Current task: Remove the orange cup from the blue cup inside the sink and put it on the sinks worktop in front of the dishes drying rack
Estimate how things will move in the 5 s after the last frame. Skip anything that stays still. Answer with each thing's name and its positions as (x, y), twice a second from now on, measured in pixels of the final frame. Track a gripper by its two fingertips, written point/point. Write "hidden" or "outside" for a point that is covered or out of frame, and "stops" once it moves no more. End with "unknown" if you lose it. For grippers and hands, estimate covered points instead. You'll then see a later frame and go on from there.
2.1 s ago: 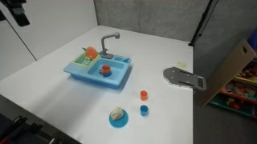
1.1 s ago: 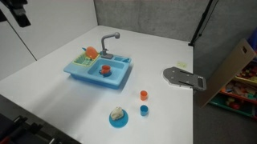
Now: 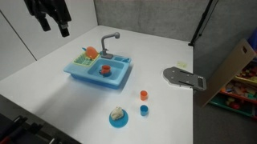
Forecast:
gripper: (64, 37)/(47, 32) (84, 43)/(69, 38) (95, 43)/(81, 39) (100, 49)/(87, 45) (102, 57)/(90, 53) (103, 57)/(91, 53) (105, 64)/(93, 60) (108, 67)/(97, 64) (110, 68)/(99, 64) (111, 69)/(100, 66) (111, 71)/(101, 67)

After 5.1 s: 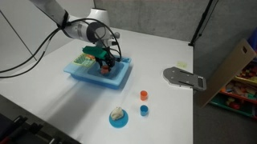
orange teacup: (105, 70) (105, 64) (104, 59) (94, 60) (84, 61) (78, 61) (76, 60) (74, 60) (70, 59) (68, 60) (68, 62)
gripper: (110, 71)/(102, 68) (109, 69)/(103, 66) (108, 61)/(102, 58) (101, 59)/(93, 56) (89, 63)/(81, 61) (82, 62)/(74, 61) (82, 61)/(73, 60) (78, 60)/(70, 59) (74, 58)/(65, 58) (73, 59)/(63, 61) (73, 62)/(64, 64)

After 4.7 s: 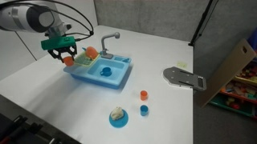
gripper: (73, 61)/(64, 63) (73, 62)/(64, 65) (74, 62)/(65, 65) (74, 63)/(65, 65) (77, 61)/(62, 65) (78, 60)/(63, 63) (79, 57)/(64, 57) (78, 53)/(63, 52) (71, 45)/(57, 43) (63, 31)/(48, 28) (50, 9)/(34, 8)

